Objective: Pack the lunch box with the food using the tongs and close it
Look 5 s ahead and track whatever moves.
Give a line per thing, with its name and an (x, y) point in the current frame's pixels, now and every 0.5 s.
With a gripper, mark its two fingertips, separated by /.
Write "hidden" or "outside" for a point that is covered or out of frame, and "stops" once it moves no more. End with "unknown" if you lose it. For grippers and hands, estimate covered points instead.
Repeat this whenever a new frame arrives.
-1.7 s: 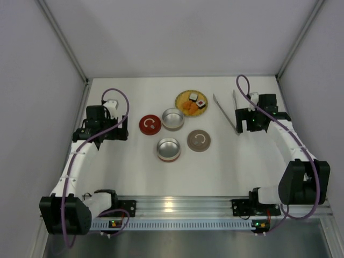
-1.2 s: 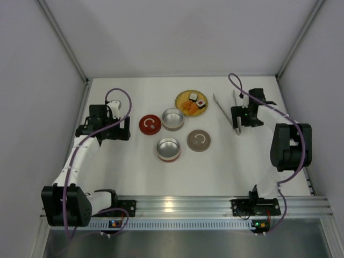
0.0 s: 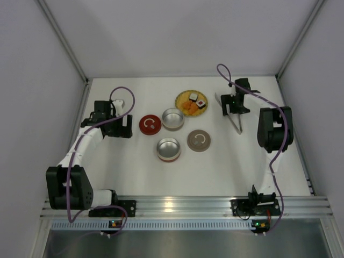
metal tongs: (232, 112) (232, 113) (233, 113) (234, 106) (226, 105) (218, 103) (218, 106) stops
robot's right gripper: (224, 115)/(239, 114) (226, 116)/(238, 115) (231, 115)/(235, 115) (230, 110)/(235, 109) (223, 101)/(229, 99) (214, 107)/(220, 104) (215, 110)/(222, 106) (213, 111)/(220, 107) stops

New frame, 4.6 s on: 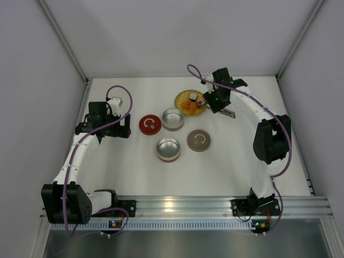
metal tongs: (216, 108) (216, 108) (216, 108) (215, 107) (215, 105) (211, 104) (201, 105) (199, 124) (195, 137) (191, 143) (190, 141)
sushi roll with red center: (200, 104) (200, 103) (200, 103) (200, 102) (200, 102) (195, 101) (181, 103) (173, 125) (170, 141) (168, 148) (166, 146)
robot's right gripper: (213, 112)/(219, 108) (214, 112)/(220, 108) (213, 112)/(220, 108) (213, 112)/(218, 109) (213, 109)/(218, 106) (212, 106)/(217, 103) (200, 108)/(204, 105) (198, 129)/(201, 125) (195, 146)/(197, 141) (193, 146)/(194, 141) (189, 144)/(190, 140)

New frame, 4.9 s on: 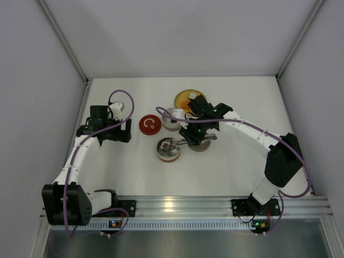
metal tongs: (190, 141) (189, 142) (188, 142) (191, 126) (200, 104) (210, 93) (210, 94) (209, 96) (210, 98) stops
robot's right gripper: (189, 145)/(191, 140) (187, 145)/(188, 140) (187, 147)/(189, 140) (185, 141)/(188, 134) (202, 102)/(207, 97) (209, 97)/(214, 93) (207, 98)/(212, 93) (205, 101)/(211, 96) (207, 102)/(212, 97) stops

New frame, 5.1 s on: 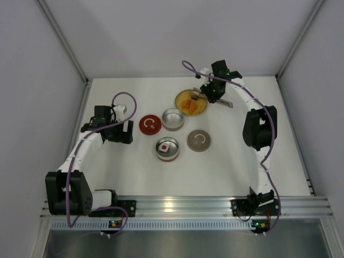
metal tongs: (212, 98) (213, 95) (212, 98) (208, 115) (198, 140) (191, 142) (190, 143) (190, 143) (190, 141) (198, 112) (201, 112)
sushi roll with pale center: (195, 96) (197, 95) (196, 99) (188, 117) (175, 145) (170, 147) (171, 148) stops
robot's right gripper: (210, 102)/(214, 98) (210, 101)/(214, 98) (211, 95)/(214, 92) (205, 119)/(208, 114) (196, 143)/(198, 139) (189, 146)/(191, 141) (191, 147)/(193, 143) (190, 148)/(193, 142) (189, 148)/(193, 141) (198, 114)/(204, 108) (206, 111)/(213, 107)

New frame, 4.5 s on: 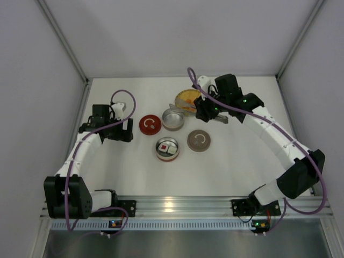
metal tongs: (198, 112) (201, 112) (204, 112) (206, 113) (208, 112) (206, 110) (198, 109) (191, 115) (190, 119) (190, 118) (199, 103)
orange fried food piece: (192, 108) (192, 108) (192, 108) (193, 107) (196, 106) (192, 106) (183, 105) (174, 114) (172, 118) (172, 122) (172, 123)
robot's right gripper: (196, 116)/(202, 110) (206, 111)/(212, 107) (204, 114)/(212, 111) (202, 116)/(210, 113) (208, 115)/(213, 113) (207, 112)/(211, 110) (198, 110)/(202, 107) (189, 118)/(193, 115) (189, 122)/(193, 119) (187, 124)/(192, 119) (198, 103)/(206, 101)

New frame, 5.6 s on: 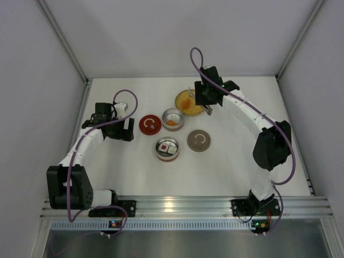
metal tongs: (200, 101) (192, 106) (193, 113) (196, 108) (198, 106) (191, 112) (190, 114) (191, 114) (198, 108) (229, 99) (252, 111)
orange fried food piece: (186, 104) (186, 104) (187, 104) (188, 103) (187, 102) (175, 109) (174, 113) (175, 113) (176, 119) stops
robot's right gripper: (197, 103)/(205, 102) (188, 109)/(197, 108) (189, 113)/(195, 113) (195, 110)/(199, 109) (197, 107)/(201, 105) (189, 115)/(192, 112) (188, 116)/(191, 113) (189, 117)/(193, 112) (188, 116)/(193, 111) (236, 99)/(242, 97) (247, 118)/(254, 117)

